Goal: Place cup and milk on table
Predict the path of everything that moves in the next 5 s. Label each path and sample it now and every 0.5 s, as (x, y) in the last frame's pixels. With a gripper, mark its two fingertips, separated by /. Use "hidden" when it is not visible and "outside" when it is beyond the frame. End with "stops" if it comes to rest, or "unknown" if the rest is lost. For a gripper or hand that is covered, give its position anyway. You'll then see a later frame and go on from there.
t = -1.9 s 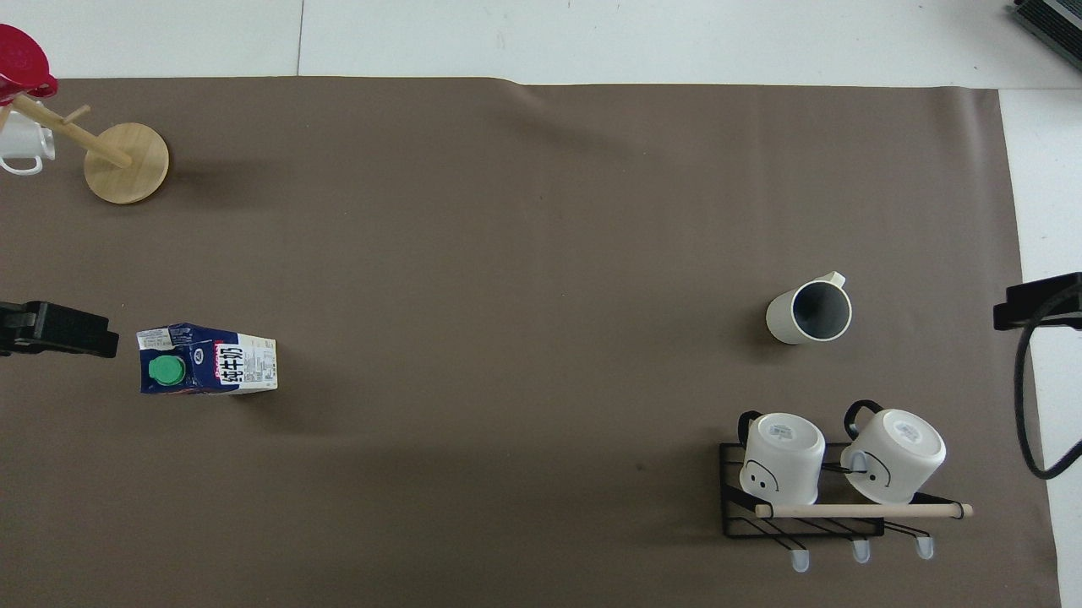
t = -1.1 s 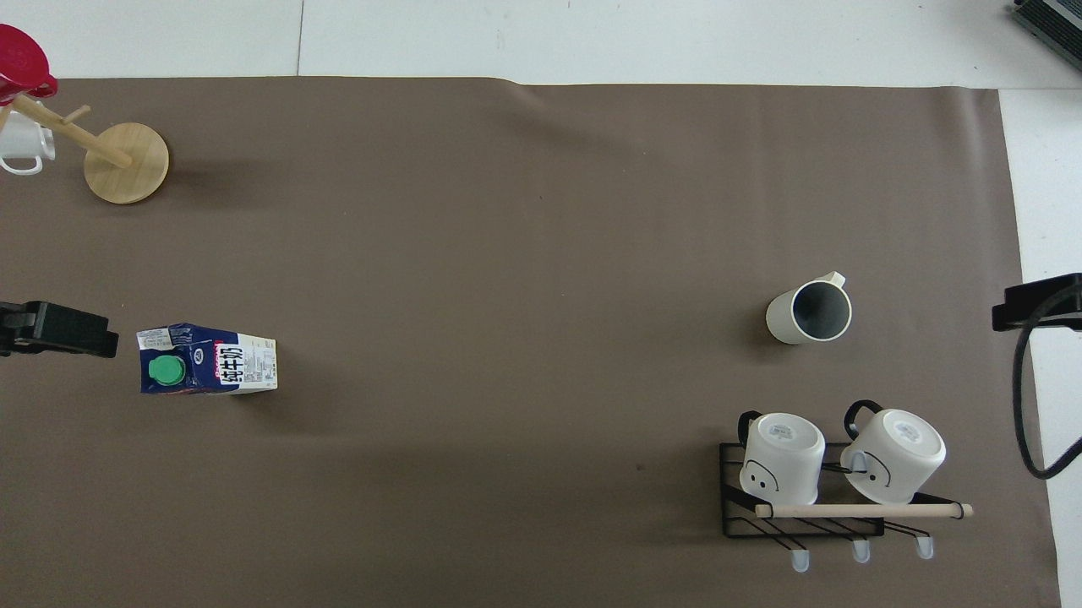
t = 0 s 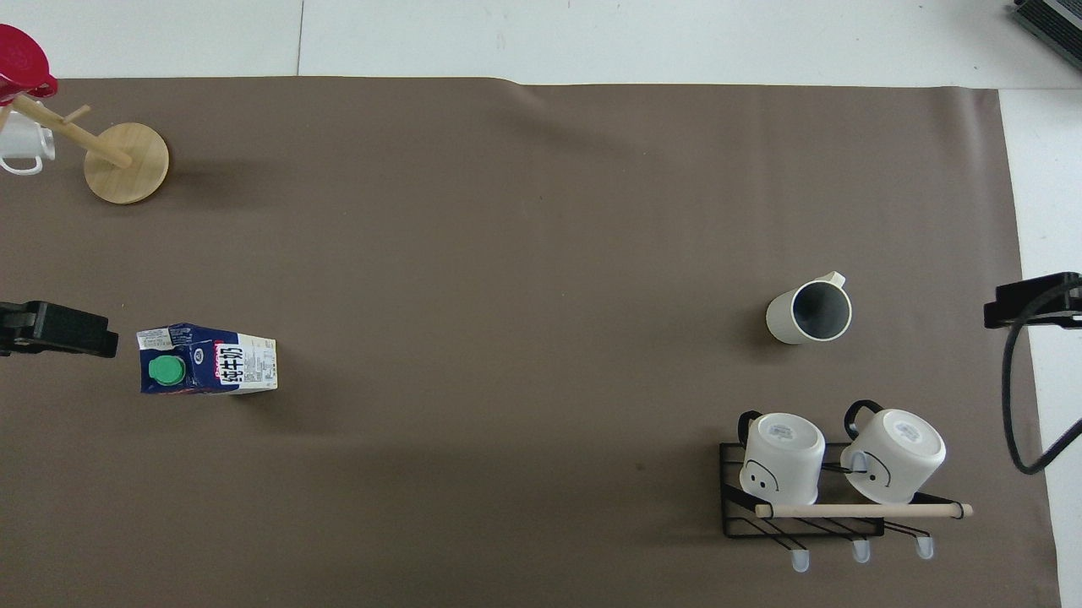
white cup with dark interior: (810, 311) (810, 311) (810, 311) (810, 311) (810, 311) (810, 311) (810, 311) (812, 307) (780, 299) (717, 309) hidden
robot's left gripper: (104, 343)/(5, 343) (104, 343)/(5, 343) (104, 343)/(5, 343) (104, 343)/(5, 343) (104, 343)/(5, 343) (119, 354)/(23, 354) (160, 360)/(74, 361) (188, 360)/(109, 361) (206, 371)/(130, 372) (212, 366)/(137, 367) (209, 362)/(133, 362)
robot's right gripper: outside/(994, 315) (1034, 307)/(939, 303) (917, 279)/(839, 281) (855, 293)/(787, 296) (826, 304)/(764, 307) (817, 309)/(761, 313) (789, 312)/(782, 312) (789, 298)/(787, 298) (736, 292)/(734, 292) (658, 310)/(655, 310) (580, 334)/(577, 334)

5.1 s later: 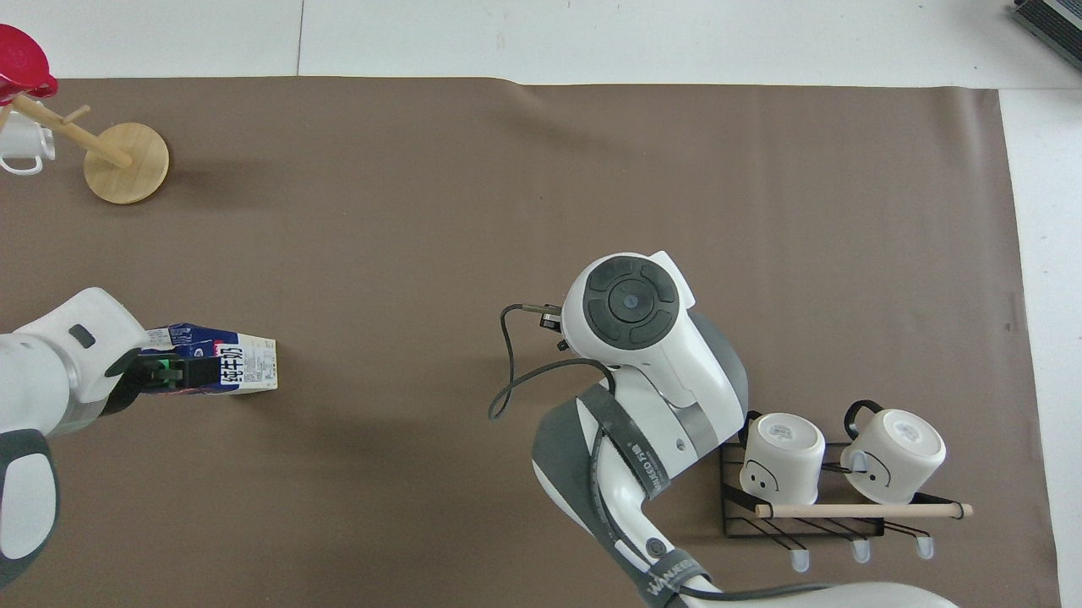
blue milk carton with green cap: (208, 360) (208, 360) (208, 360) (207, 357) (207, 351) (240, 347) (301, 340) (380, 331) (462, 339) hidden hidden
robot's left gripper: (209, 360)/(133, 360) (208, 358)/(139, 358) (203, 358)/(150, 357) (200, 357)/(151, 357) (195, 352)/(145, 352) (229, 343)/(177, 346) (298, 338)/(246, 343) (379, 322)/(331, 328) (474, 334)/(429, 340) (494, 325)/(450, 332) (495, 328)/(451, 335)
robot's right gripper: (574, 335)/(572, 334) (564, 329)/(561, 328) (564, 330)/(562, 329) (573, 331)/(554, 325) (593, 332)/(533, 314) (639, 296)/(573, 281) (744, 283)/(669, 272) (887, 285)/(803, 276) (992, 312)/(901, 302) outside/(990, 304) outside/(994, 306)

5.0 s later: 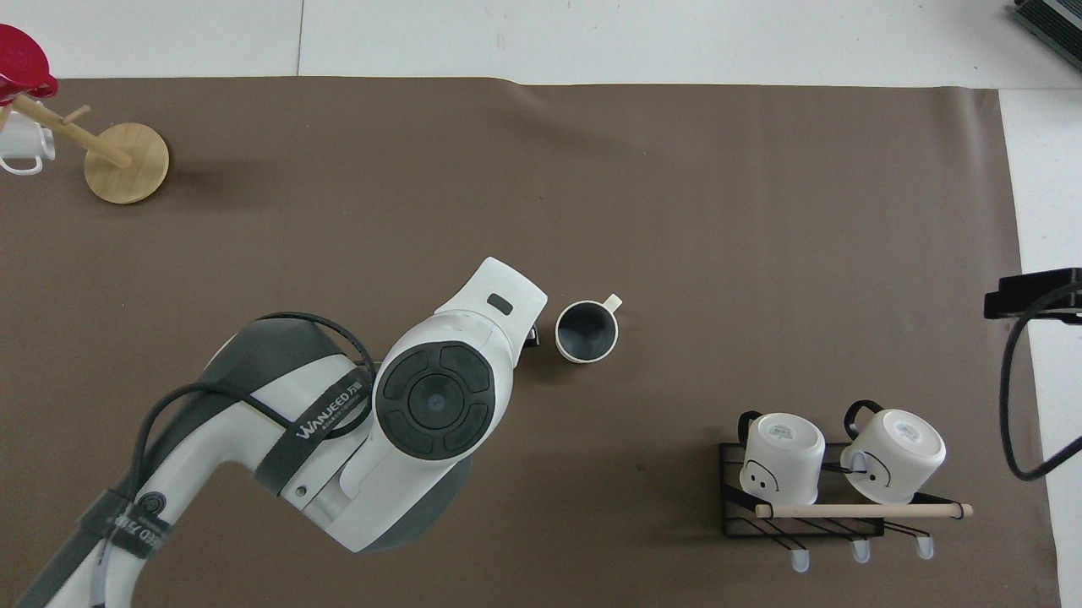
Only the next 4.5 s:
robot's left gripper: (495, 328)/(451, 336) (503, 329)/(448, 338) (505, 326)/(431, 340) (458, 329)/(373, 341) (283, 309)/(184, 309) (179, 312)/(74, 317) (128, 312)/(28, 323) (145, 313)/(46, 322) stops

